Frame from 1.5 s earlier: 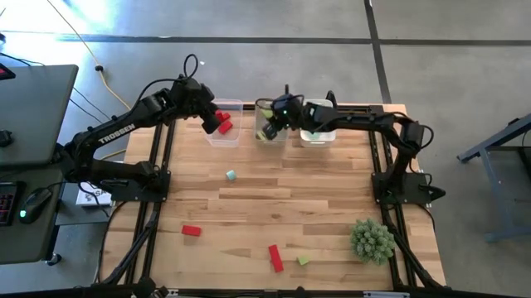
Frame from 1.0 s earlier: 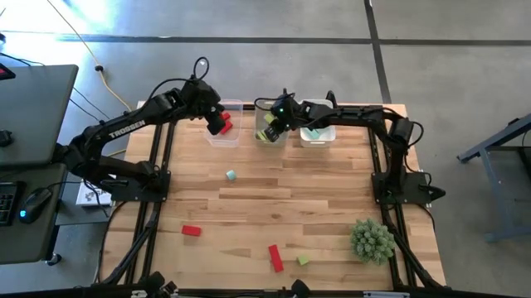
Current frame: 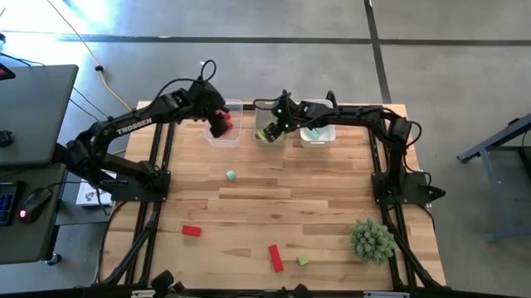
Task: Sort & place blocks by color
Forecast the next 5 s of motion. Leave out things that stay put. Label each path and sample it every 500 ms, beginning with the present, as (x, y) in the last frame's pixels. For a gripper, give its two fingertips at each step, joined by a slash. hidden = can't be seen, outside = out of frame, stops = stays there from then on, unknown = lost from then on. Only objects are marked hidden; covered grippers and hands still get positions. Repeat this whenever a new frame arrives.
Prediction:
robot's left gripper: (220, 108)/(225, 116) (215, 118)/(219, 126) (209, 134)/(212, 142) (216, 150)/(214, 159) (231, 157)/(226, 166) (233, 167)/(227, 173) (235, 172)/(228, 177) (236, 174)/(228, 179) (237, 171)/(229, 176) stops
robot's right gripper: (270, 130)/(277, 125) (266, 142)/(273, 136) (262, 167)/(269, 160) (266, 176)/(272, 168) (270, 172)/(275, 163) stops

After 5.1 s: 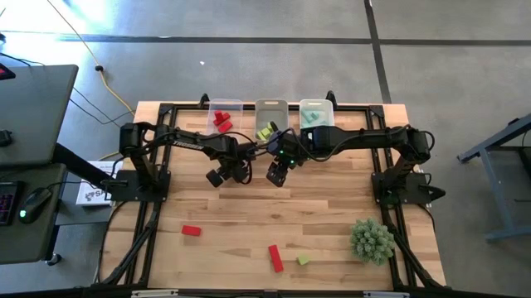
small teal cube: hidden hidden hidden (247, 169) hidden hidden (264, 94) (258, 77) (257, 70) (260, 74) hidden
robot's left gripper: (236, 171)/(232, 175) (236, 174)/(233, 177) (240, 177)/(238, 180) (253, 160)/(251, 164) (260, 137)/(259, 141) (264, 116)/(264, 119) (263, 91)/(263, 94) (258, 72)/(258, 74) (256, 66)/(255, 66) (262, 72)/(261, 72) (265, 76)/(264, 76)
robot's right gripper: (270, 170)/(275, 162) (270, 170)/(275, 162) (270, 170)/(275, 162) (267, 165)/(272, 156) (264, 151)/(271, 143) (267, 137)/(276, 127) (268, 124)/(276, 112) (262, 100)/(271, 87) (257, 82)/(267, 68) (257, 79)/(267, 67) (261, 75)/(264, 72)

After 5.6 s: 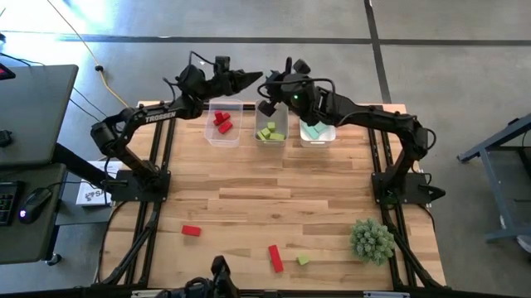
robot's left gripper: (263, 74)/(262, 75) (262, 72)/(262, 74) (264, 77)/(264, 79) (266, 81)/(266, 83) (266, 82)/(267, 84) (268, 90)/(269, 95) (268, 100)/(268, 105) (249, 127)/(251, 132) (229, 157)/(231, 164) (208, 181)/(208, 189) (196, 200)/(196, 208)
robot's right gripper: (268, 76)/(270, 73) (286, 81)/(287, 79) (309, 96)/(311, 94) (316, 112)/(318, 111) (315, 130)/(317, 129) (311, 133)/(316, 130) (311, 130)/(317, 126) (305, 134)/(310, 128) (300, 146)/(306, 139) (295, 156)/(302, 150) (293, 165)/(300, 159)

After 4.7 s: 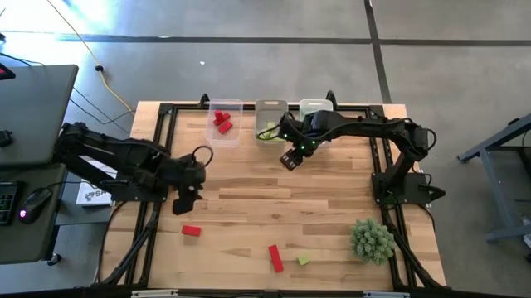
short red rectangular block: (191, 230) (191, 230) (191, 230) (191, 230) (191, 230) (191, 230) (191, 231) (198, 228) (205, 225) (216, 209) (228, 169)
robot's left gripper: (203, 189)/(202, 197) (191, 204)/(190, 213) (184, 209)/(182, 223) (193, 216)/(190, 231) (193, 220)/(190, 234) (189, 221)/(186, 234) (188, 222)/(185, 232) (189, 225)/(187, 231) (197, 231)/(195, 237) (213, 210)/(213, 215) (225, 169)/(227, 174)
robot's right gripper: (294, 161)/(300, 155) (292, 168)/(299, 162) (287, 171)/(294, 164) (285, 170)/(292, 164) (284, 173)/(292, 166) (285, 173)/(292, 167) (285, 172)/(292, 165) (285, 172)/(292, 165) (285, 172)/(292, 165) (285, 171)/(292, 165) (282, 163)/(289, 156)

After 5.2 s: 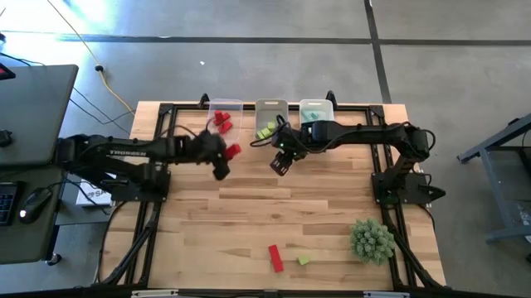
short red rectangular block: (231, 151) (225, 113) (225, 115) (229, 120) (232, 125) stops
robot's left gripper: (229, 153)/(231, 158) (222, 117)/(226, 121) (219, 118)/(223, 121) (220, 122)/(225, 126) (220, 122)/(227, 128) (227, 120)/(232, 128) (224, 133)/(228, 142) (224, 152)/(227, 162) (225, 160)/(227, 170) stops
robot's right gripper: (279, 159)/(285, 152) (276, 146)/(281, 139) (278, 139)/(283, 132) (278, 143)/(283, 136) (283, 158)/(289, 152) (281, 184)/(288, 178) (287, 214)/(299, 210) (295, 240)/(308, 236) (294, 257)/(307, 253) (298, 261)/(310, 257) (301, 258)/(306, 256)

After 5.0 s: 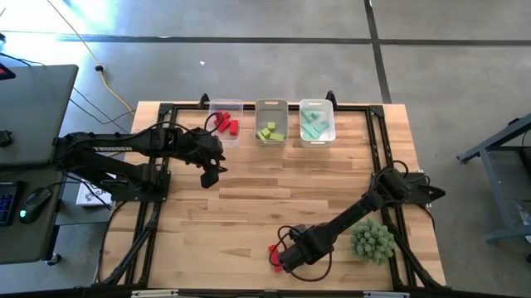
robot's left gripper: (225, 160)/(227, 170) (226, 160)/(228, 169) (226, 159)/(228, 169) (226, 158)/(229, 167) (225, 157)/(229, 165) (225, 156)/(229, 164) (225, 156)/(229, 164) (218, 156)/(222, 166) (210, 157)/(212, 167) stops
robot's right gripper: (301, 258)/(306, 256) (284, 226)/(288, 224) (273, 180)/(277, 176) (269, 142)/(272, 139) (269, 127)/(271, 123) (275, 134)/(277, 130) (275, 132)/(280, 125) (269, 144)/(276, 137) (263, 180)/(272, 174) (267, 212)/(278, 207) (270, 242)/(282, 240)

